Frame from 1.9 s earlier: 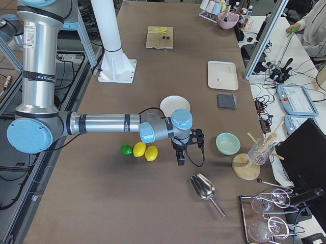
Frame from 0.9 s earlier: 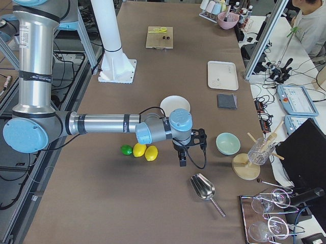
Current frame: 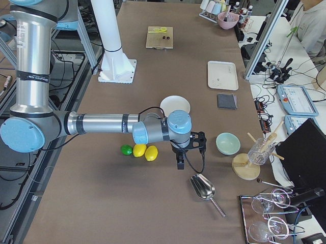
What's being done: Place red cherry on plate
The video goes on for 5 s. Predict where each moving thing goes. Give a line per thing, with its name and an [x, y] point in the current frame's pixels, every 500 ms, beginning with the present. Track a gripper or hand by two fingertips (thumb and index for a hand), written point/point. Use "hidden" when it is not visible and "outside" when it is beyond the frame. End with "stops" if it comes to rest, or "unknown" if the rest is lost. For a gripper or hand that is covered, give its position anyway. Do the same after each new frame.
white round plate: [175, 106] [175, 106] [175, 106] [175, 106] [175, 106] [175, 106] [175, 106] [175, 105] [175, 96] [174, 79] [170, 70]
robot's left gripper: outside/[180, 0] outside/[180, 0] outside outside/[180, 0] outside/[180, 0] outside/[180, 0] outside/[180, 1] outside/[180, 1] outside/[181, 3] [180, 11]/[179, 15] [175, 22]/[174, 26]
robot's right gripper: [180, 148]/[181, 165] [178, 146]/[179, 163] [178, 140]/[179, 157] [175, 136]/[178, 153] [177, 119]/[180, 134] [179, 111]/[182, 123] [178, 112]/[181, 123] [177, 116]/[179, 122] [179, 109]/[179, 110] [174, 85]/[174, 86] [165, 75]/[165, 76]

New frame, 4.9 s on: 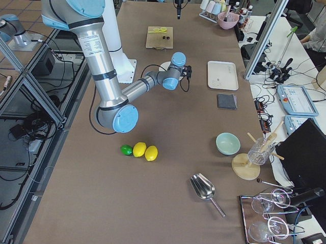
white round plate: [171, 71] [166, 69] [163, 68] stops
dark red cherry: [164, 37] [164, 37] [164, 37] [164, 37] [164, 37] [165, 38] [164, 52] [164, 60] [163, 65] [163, 69] [163, 69]
dark red cherry: [168, 38] [168, 38] [168, 38] [168, 38] [169, 38] [169, 40] [168, 54] [168, 62] [168, 67] [168, 71] [168, 71]
robot's left gripper: [176, 19]/[175, 24] [170, 29]/[169, 33] [165, 34]/[163, 38] [164, 36]/[163, 39] [164, 36]/[164, 37] [166, 41]/[166, 42] [164, 54]/[164, 55] [165, 62]/[164, 63] [170, 50]/[169, 55] [185, 28]/[183, 35] [192, 8]/[189, 13]
robot's right gripper: [167, 76]/[167, 77] [162, 76]/[162, 76] [163, 74]/[163, 78] [164, 69]/[163, 80] [165, 68]/[164, 78] [172, 71]/[170, 82] [177, 75]/[176, 86] [179, 76]/[178, 87] [181, 77]/[180, 89] [188, 92]/[189, 104] [193, 116]/[197, 129]

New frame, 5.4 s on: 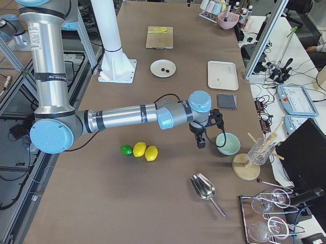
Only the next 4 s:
person's hand: [308, 49]/[306, 51] [308, 49]/[306, 51] [307, 49]/[306, 51] [307, 48]/[305, 51] outside outside outside [291, 28]/[287, 28] [291, 28]/[287, 28]
robot's left gripper: [191, 0]/[188, 5] outside/[188, 1] outside/[185, 1] outside/[182, 2] stops
robot's right gripper: [194, 129]/[199, 145] [191, 138]/[196, 154] [190, 139]/[195, 155] [190, 141]/[195, 157] [188, 139]/[194, 155] [188, 139]/[193, 155] [187, 140]/[192, 156] [186, 141]/[191, 156] [185, 142]/[190, 158]

